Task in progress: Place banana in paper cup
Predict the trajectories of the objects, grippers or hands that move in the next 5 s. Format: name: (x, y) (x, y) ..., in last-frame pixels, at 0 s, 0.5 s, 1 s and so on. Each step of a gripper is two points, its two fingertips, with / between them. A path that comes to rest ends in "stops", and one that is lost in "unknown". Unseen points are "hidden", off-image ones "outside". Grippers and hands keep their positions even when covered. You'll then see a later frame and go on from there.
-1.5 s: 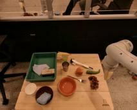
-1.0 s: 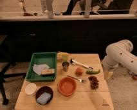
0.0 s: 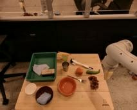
robot's right gripper: (106, 79)/(102, 64) (106, 79)/(102, 64) (106, 79)/(102, 64) (106, 79)/(102, 64) (96, 77)/(93, 62) (85, 74)/(84, 59) (84, 74)/(83, 59) (83, 73)/(83, 59) (76, 68)/(76, 55) (72, 65)/(73, 52) (71, 62)/(71, 50)

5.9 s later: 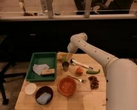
peeled yellow banana: (64, 54) (64, 54) (64, 54) (64, 54) (64, 54) (64, 54) (64, 55) (65, 55) (65, 54) (63, 57) (61, 62)
robot's right gripper: (67, 59)/(68, 48) (67, 59)/(67, 48) (66, 59)/(66, 48) (65, 60)/(66, 49) (65, 61)/(66, 50) (65, 61)/(66, 51) (66, 57)/(67, 54) (68, 55)/(68, 54) (68, 54)/(68, 53) (68, 57)/(67, 56) (65, 61)/(65, 60)

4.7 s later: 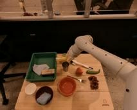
peeled yellow banana: (63, 59) (60, 64) (59, 67) (59, 68) (51, 72) (46, 76) (43, 79) (42, 80) (37, 83) (30, 87) (26, 89)
robot's right gripper: (67, 58)/(67, 58) (64, 63)/(64, 62) (63, 66)/(63, 65) (63, 67)/(63, 66) (55, 71)/(54, 70) (48, 76)/(48, 75) (47, 78)/(47, 77) (47, 78)/(47, 77) (41, 81)/(41, 80) (34, 85)/(33, 84) (31, 86)/(30, 85)

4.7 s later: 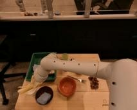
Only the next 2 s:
robot's right gripper: (32, 86)/(32, 85) (30, 86)/(30, 85) (30, 86)/(30, 85) (32, 89)/(28, 83) (34, 93)/(26, 79)

